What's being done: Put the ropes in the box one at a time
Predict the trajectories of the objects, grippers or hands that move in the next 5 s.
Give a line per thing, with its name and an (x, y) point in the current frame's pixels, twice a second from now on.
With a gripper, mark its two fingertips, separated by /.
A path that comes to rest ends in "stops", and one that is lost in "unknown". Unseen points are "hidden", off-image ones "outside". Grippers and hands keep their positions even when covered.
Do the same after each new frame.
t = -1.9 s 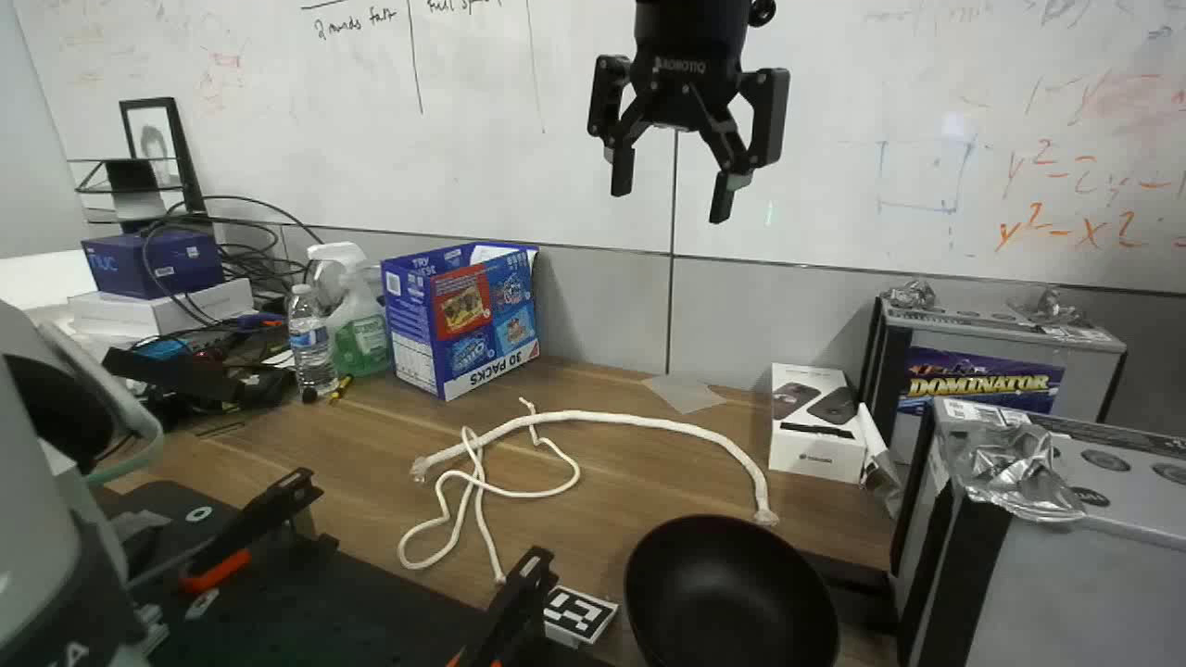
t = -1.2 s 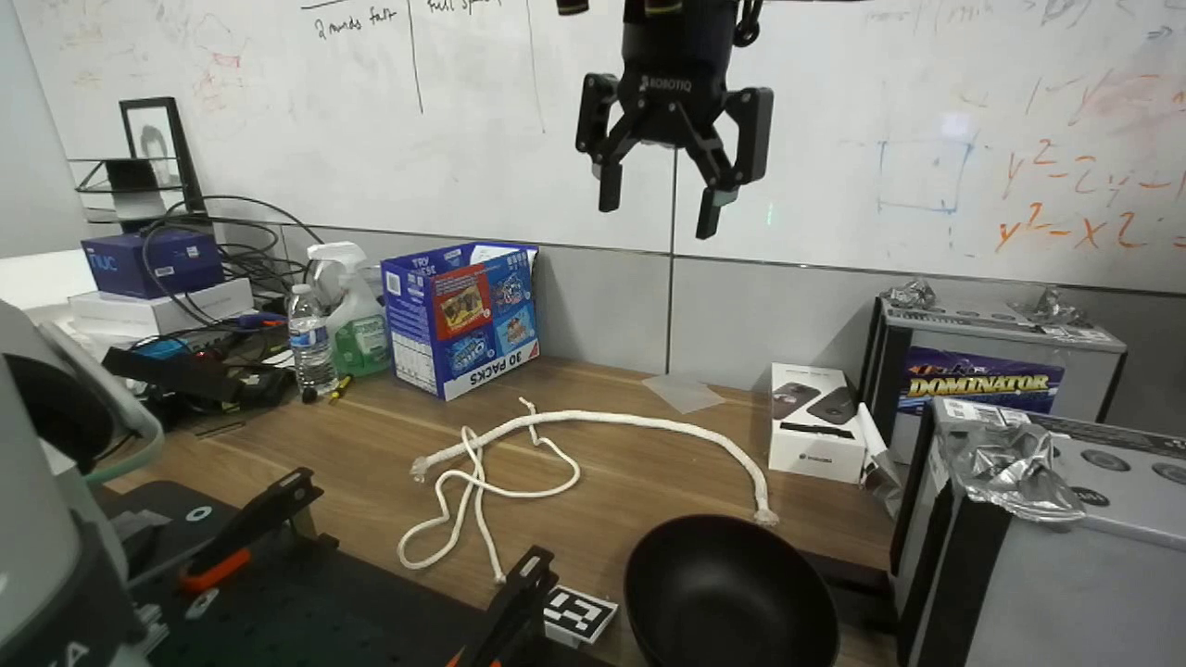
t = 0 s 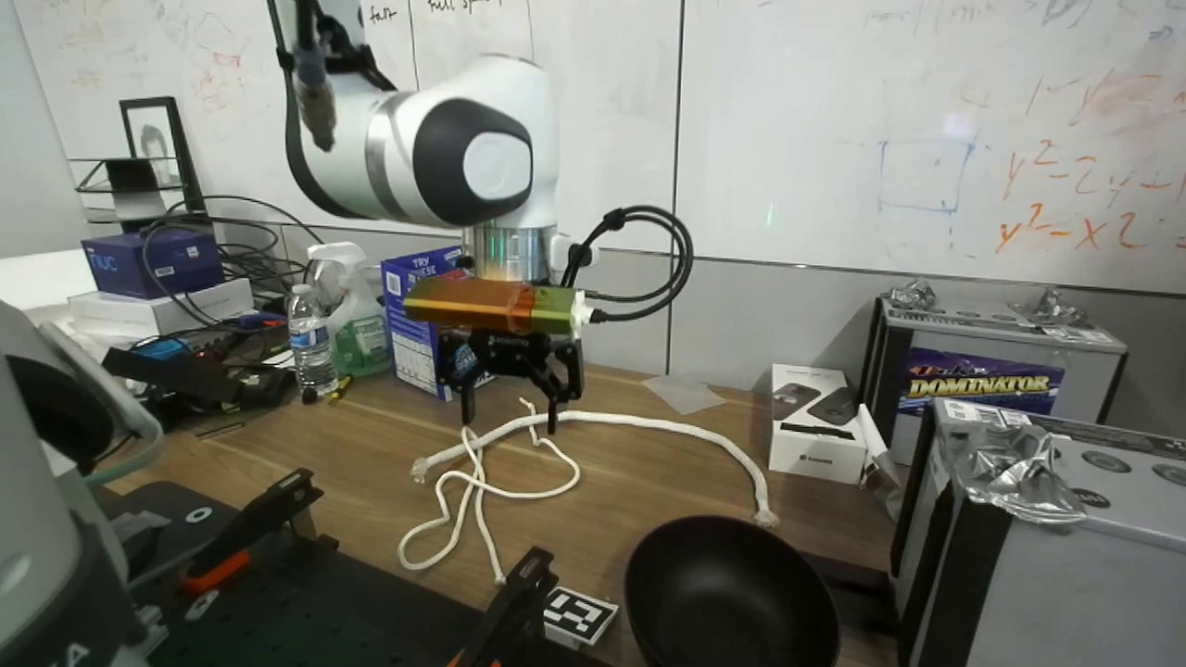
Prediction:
gripper: (550, 423)/(473, 416) (539, 463)/(468, 454) (539, 492)/(470, 481) (518, 499)/(447, 492) (510, 501)/(439, 501) (503, 497)/(432, 501) (501, 497)/(431, 502) (503, 500)/(432, 507) (500, 500)/(429, 510) (498, 503)/(428, 513) (483, 509)/(454, 513)

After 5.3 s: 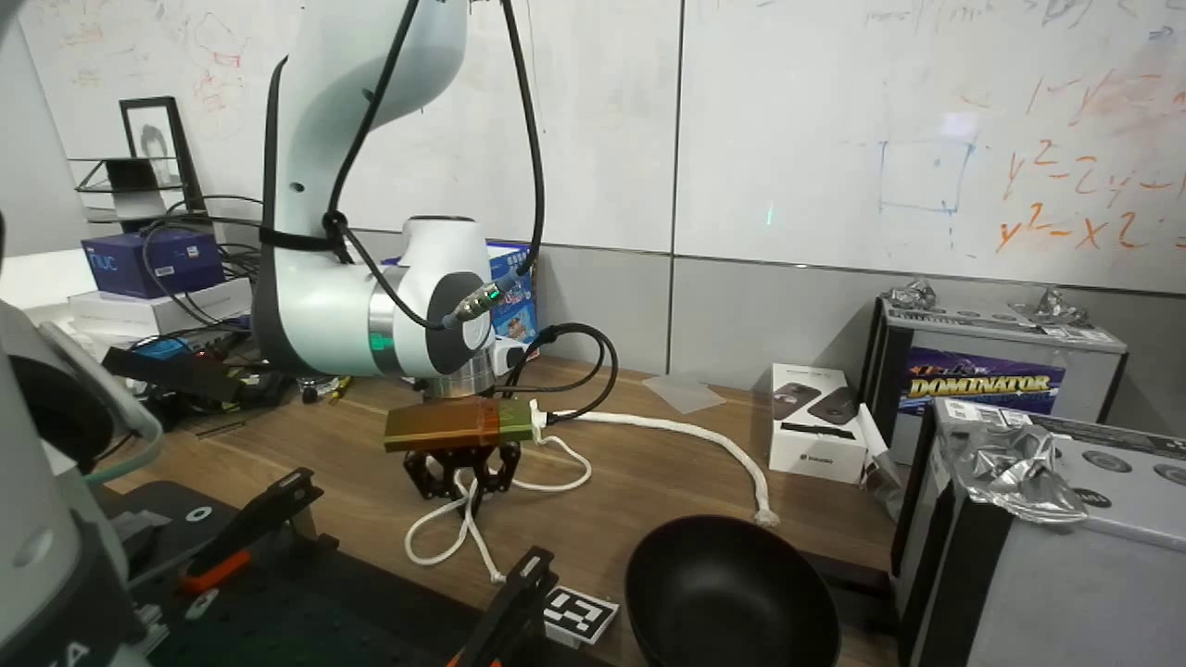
thin white rope: (493, 495) (511, 465) (549, 398) (559, 305) (525, 254) (490, 234) (468, 240) (461, 260) (465, 274) (473, 288) (474, 295)
thick white rope: (610, 437) (617, 437) (637, 437) (649, 412) (634, 417) stops
gripper: (473, 510)/(464, 512) (485, 479)/(476, 479) (549, 371)/(541, 368) (571, 248)/(564, 245) (522, 190)/(515, 187) (489, 157)/(482, 155) (456, 163)/(449, 160) (440, 201)/(435, 198) (440, 217)/(435, 213) (451, 239)/(446, 236) (453, 251)/(447, 248)

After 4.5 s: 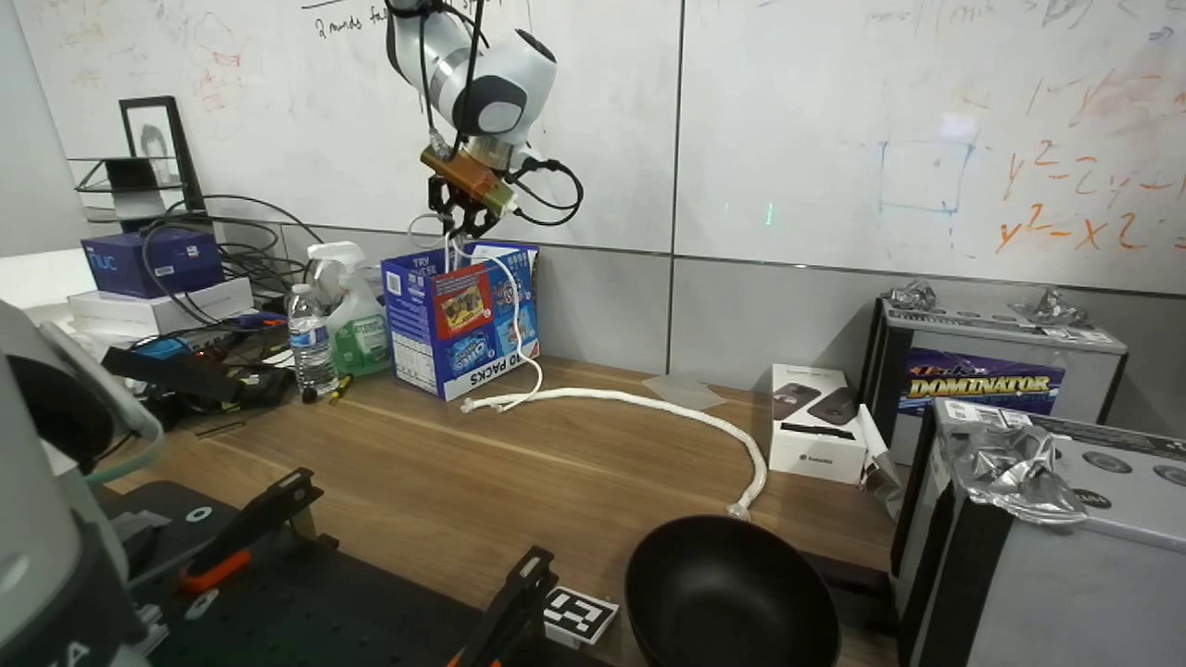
thin white rope: (474, 289) (474, 296) (469, 308) (465, 323) (481, 333) (509, 338) (543, 345) (557, 349) (564, 352) stops
thick white rope: (634, 417) (634, 417) (634, 417) (634, 417) (637, 418) (639, 420) (645, 426) (648, 430) stops
blue cardboard snack box: (461, 319) (461, 319) (463, 319) (453, 324) (462, 329) (487, 334) (517, 340) (529, 342) (535, 344) stops
gripper: (452, 241)/(447, 237) (452, 252)/(446, 248) (434, 278)/(429, 274) (422, 315)/(415, 312) (453, 326)/(446, 325) (504, 321)/(497, 320) (541, 328)/(535, 327) (567, 341)/(560, 341) (566, 330)/(541, 329) (582, 281)/(533, 279) (621, 203)/(569, 202)

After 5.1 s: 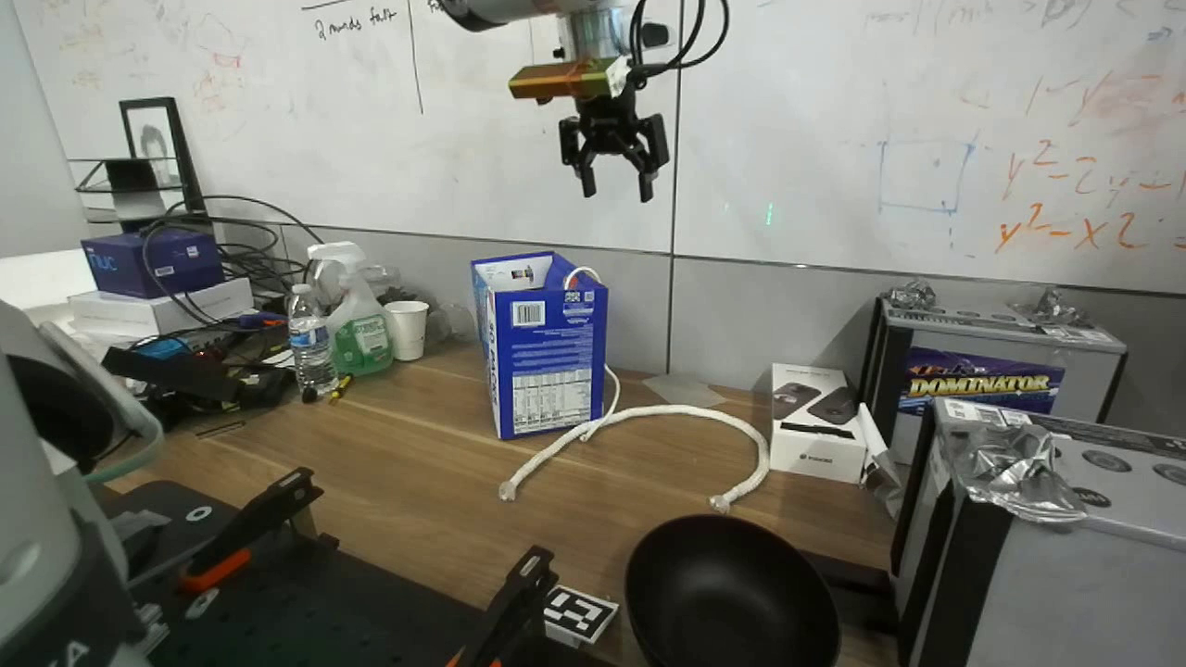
thick white rope: (650, 435) (650, 435) (650, 435) (650, 435) (650, 435) (650, 435) (650, 435) (650, 435) (650, 435) (650, 432) (650, 410)
gripper: (645, 198)/(592, 195) (728, 246)/(679, 235) (741, 344)/(706, 322) (732, 388)/(709, 362) (727, 410)/(711, 384) (714, 429)/(703, 403) (710, 429)/(701, 404) (709, 427)/(700, 402) (707, 420)/(702, 408) (705, 417)/(702, 413) (692, 385)/(688, 381)

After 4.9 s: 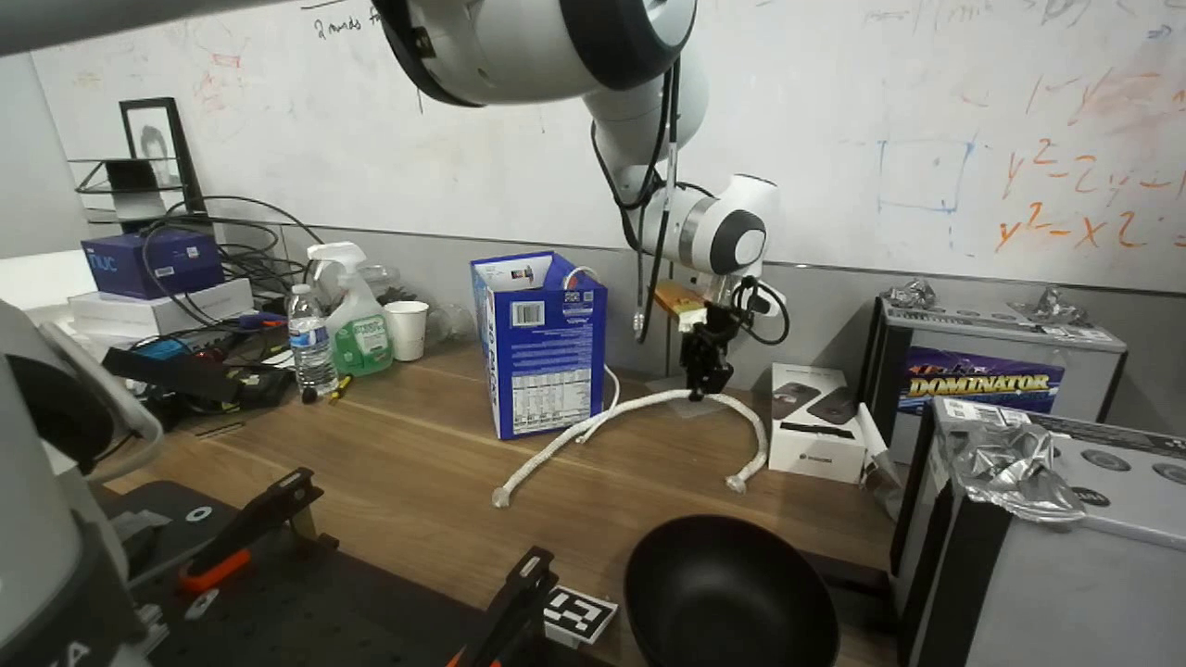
thick white rope: (647, 424) (657, 371) (628, 297) (596, 221) (566, 156) (546, 157) (526, 157) (526, 199) (528, 232) (535, 254) (533, 282)
gripper: (696, 402)/(692, 397) (688, 318)/(683, 314) (669, 218)/(665, 214) (607, 129)/(603, 126) (551, 79)/(547, 77) (519, 65)/(515, 62) (525, 86)/(522, 83) (522, 135)/(518, 133) (523, 173)/(520, 170) (533, 196)/(530, 193) (532, 227)/(530, 224)

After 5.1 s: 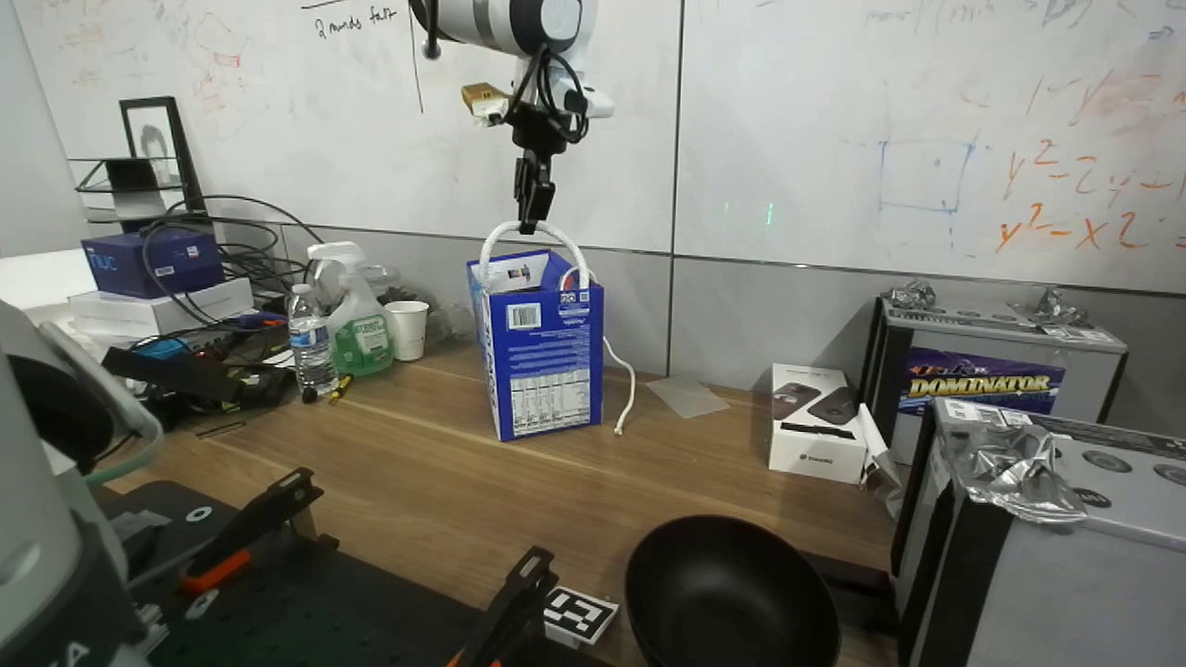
thick white rope: (532, 291) (532, 334) (537, 351) (539, 360) stops
gripper: (527, 236)/(525, 232) (523, 281)/(521, 277) (534, 306)/(526, 293) (584, 263)/(571, 245) (616, 277)/(604, 261) (616, 315)/(604, 299) (598, 301)/(586, 286) (588, 273)/(574, 260) (589, 267)/(575, 254) (599, 278)/(582, 262) (597, 281)/(580, 263)

